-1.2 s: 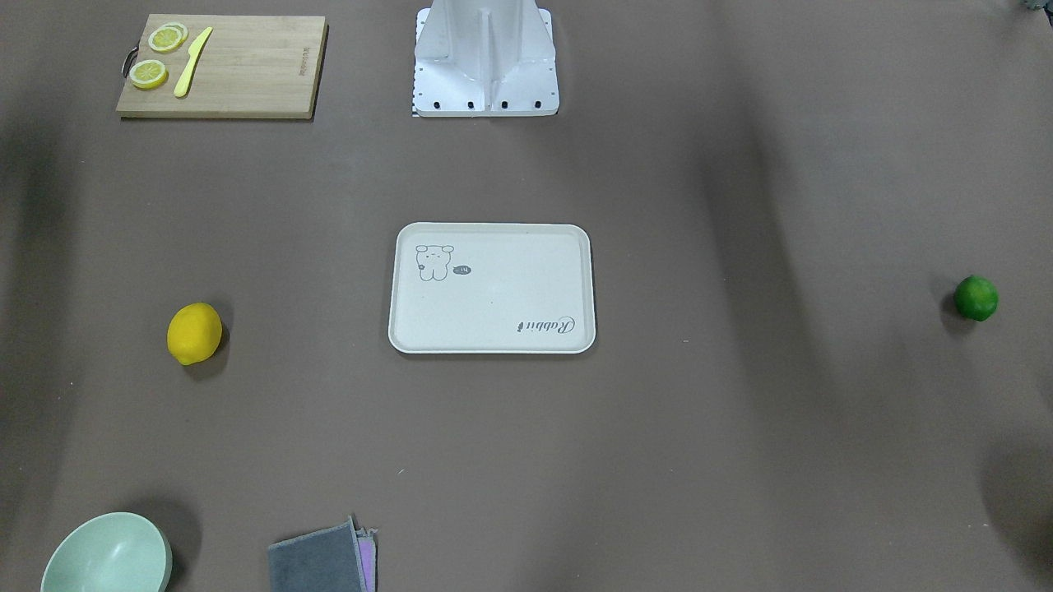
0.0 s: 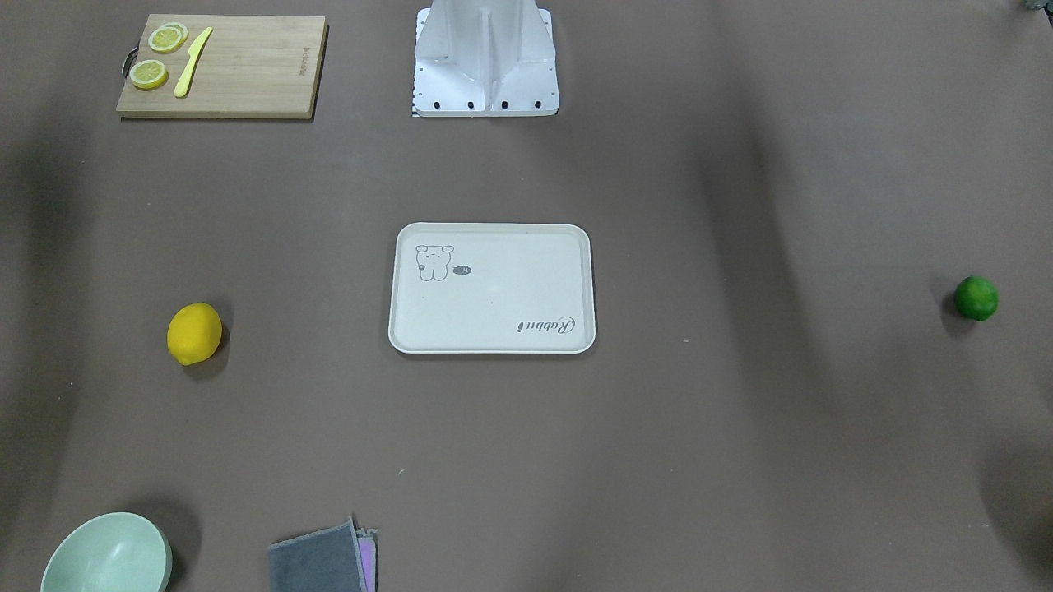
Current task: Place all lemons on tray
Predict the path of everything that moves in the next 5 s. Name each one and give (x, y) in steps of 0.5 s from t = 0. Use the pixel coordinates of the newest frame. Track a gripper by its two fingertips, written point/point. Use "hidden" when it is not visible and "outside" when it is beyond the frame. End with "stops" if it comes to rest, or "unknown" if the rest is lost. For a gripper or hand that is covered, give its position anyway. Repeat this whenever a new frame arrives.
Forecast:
yellow lemon: (194, 332) (194, 332) (194, 332) (194, 332) (194, 332) (194, 332) (194, 332) (194, 332) (196, 334) (236, 327) (318, 309)
green lime: (976, 298) (976, 298) (976, 298) (976, 298) (976, 298) (976, 298) (976, 298) (977, 299) (966, 289) (901, 280) (786, 280)
robot's left gripper: outside outside outside outside/(1011, 243) (1022, 281)/(965, 277) (1009, 285)/(953, 281) (1007, 290)/(952, 285) (994, 299)/(955, 296) (972, 294)/(942, 291) (937, 277)/(905, 273) (816, 283)/(786, 273)
robot's right gripper: outside outside (63, 279)/outside (150, 289)/(81, 293) (188, 310)/(123, 319) (206, 318)/(143, 327) (218, 319)/(157, 328) (218, 323)/(161, 332) (216, 326)/(170, 333) (245, 330)/(204, 337) (332, 309)/(289, 315)

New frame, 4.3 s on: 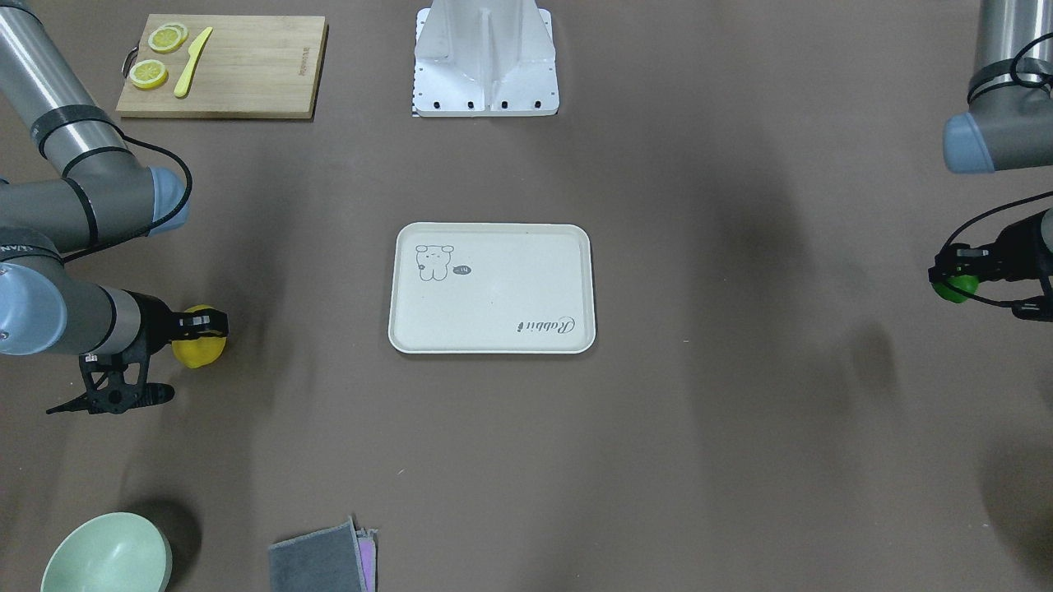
yellow lemon: (197, 335) (279, 318) (360, 300) (398, 287) (411, 282) (417, 280) stops
green lime: (956, 280) (841, 280) (726, 280) (637, 279) (569, 282) (539, 284) (534, 286) (530, 285) stops
robot's left gripper: (961, 282)/(931, 278) (884, 283)/(853, 275) (737, 283)/(708, 271) (636, 288)/(608, 278) (572, 289)/(543, 280) (544, 277)/(514, 268) (590, 293)/(536, 279) (731, 331)/(673, 319) (923, 332)/(857, 321) (1029, 258)/(964, 254) outside/(1038, 225)
robot's right gripper: (222, 328)/(181, 335) (287, 325)/(245, 330) (385, 288)/(344, 296) (424, 270)/(386, 281) (431, 266)/(393, 276) (435, 266)/(396, 277) (440, 266)/(385, 281) (393, 295)/(334, 311) (248, 318)/(190, 337) (95, 323)/(36, 339) outside

